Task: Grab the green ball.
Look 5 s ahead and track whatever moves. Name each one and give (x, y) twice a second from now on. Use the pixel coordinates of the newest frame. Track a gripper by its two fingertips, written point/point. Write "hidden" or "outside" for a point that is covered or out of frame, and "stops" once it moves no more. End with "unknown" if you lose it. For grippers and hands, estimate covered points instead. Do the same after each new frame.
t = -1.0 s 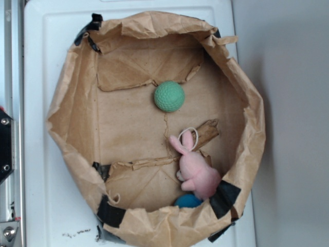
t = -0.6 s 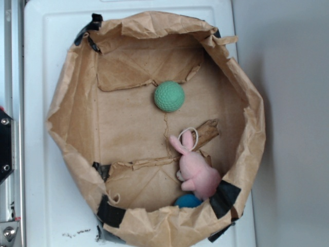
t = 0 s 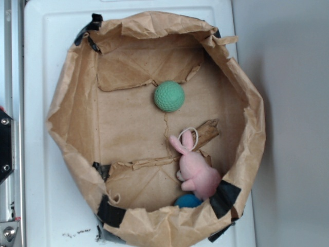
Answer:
green dimpled ball: (169, 96) (169, 96) (169, 96) (169, 96) (169, 96) (169, 96) hidden hidden hidden hidden (154, 104)
robot's right gripper: outside outside (8, 132)/(7, 214) (115, 139)/(125, 204) (148, 135)/(158, 188) (147, 109)/(152, 158) (148, 86)/(152, 136) (159, 80)/(163, 127) (170, 89)/(174, 127) (164, 99)/(166, 120) (140, 105)/(140, 119)

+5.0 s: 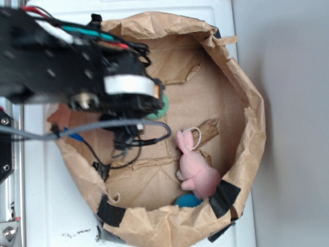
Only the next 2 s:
robot's right gripper: (140, 105)/(140, 119) (133, 104)/(133, 120) (148, 82)/(150, 121) (154, 79)/(156, 125) (148, 89)/(147, 122)

